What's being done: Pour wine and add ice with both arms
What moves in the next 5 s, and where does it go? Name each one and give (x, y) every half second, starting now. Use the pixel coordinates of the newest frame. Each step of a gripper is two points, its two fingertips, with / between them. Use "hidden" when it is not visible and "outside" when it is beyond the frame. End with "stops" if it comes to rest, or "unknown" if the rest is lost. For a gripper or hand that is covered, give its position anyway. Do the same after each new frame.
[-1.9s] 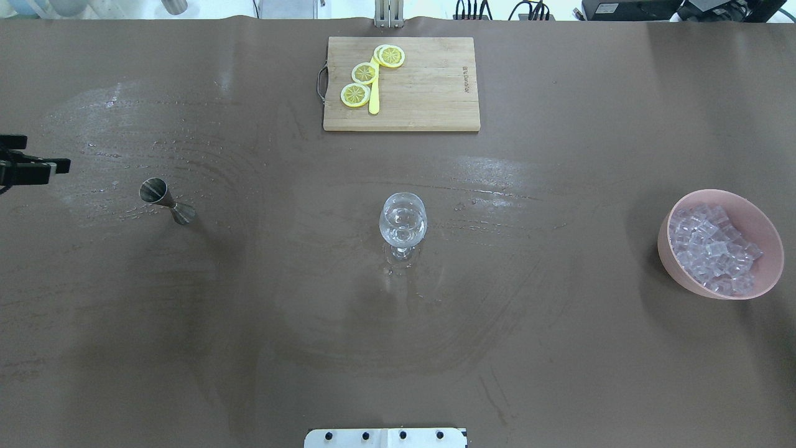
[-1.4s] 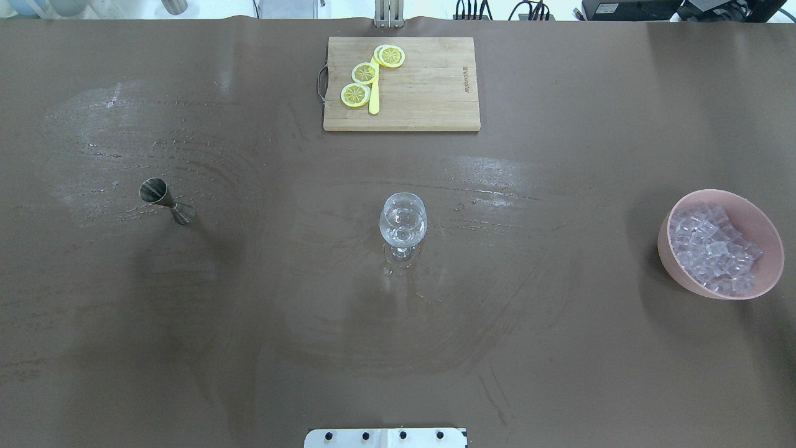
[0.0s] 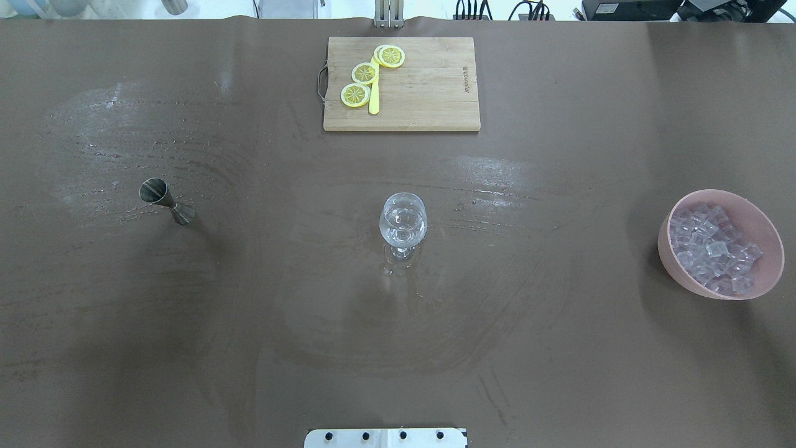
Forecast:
clear ice cube: (705, 253) (705, 253) (705, 253) (705, 253) (705, 253) (705, 253) (705, 253) (693, 228) (666, 194) (585, 163) hidden
robot's right gripper: outside (726, 216)/(779, 218) (712, 231)/(759, 231) (707, 238)/(743, 236) (704, 245)/(735, 242) (706, 252)/(735, 249) (709, 253)/(724, 252) (704, 236)/(715, 235) (666, 186)/(677, 185) (587, 149)/(598, 149) (490, 160)/(503, 161)

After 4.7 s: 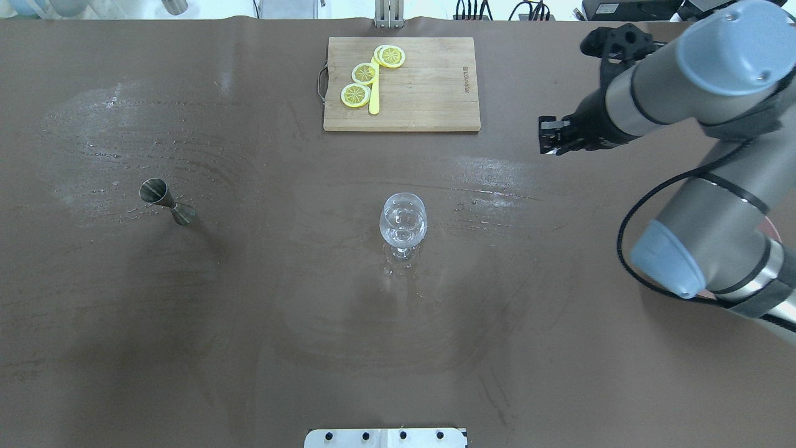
clear ice cube: (546, 152) hidden hidden hidden hidden hidden hidden hidden hidden (403, 225) (403, 225)
robot's right gripper: (544, 149)/(557, 150) (465, 168)/(478, 170) (426, 202)/(440, 205) (407, 215)/(422, 217) (390, 210)/(404, 212) (395, 208)/(409, 210) (400, 205)/(414, 207) (383, 196)/(432, 202) (377, 192)/(436, 200) (419, 161)/(479, 165) (554, 108)/(615, 102)

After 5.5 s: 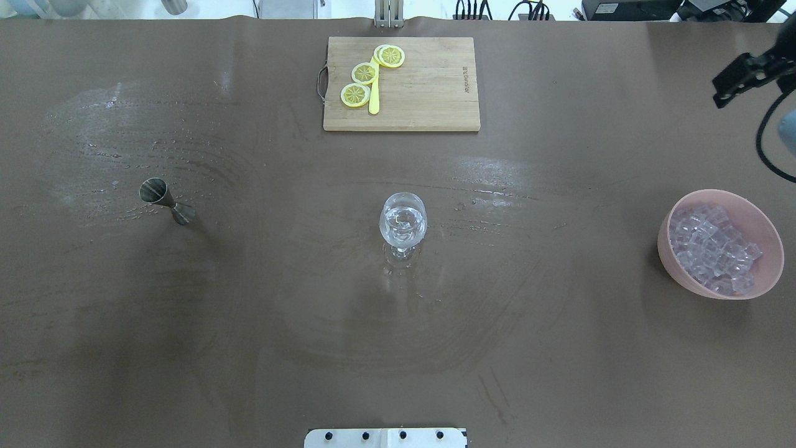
robot's right gripper: (727, 104)/(786, 89) outside outside outside outside outside outside outside outside stops

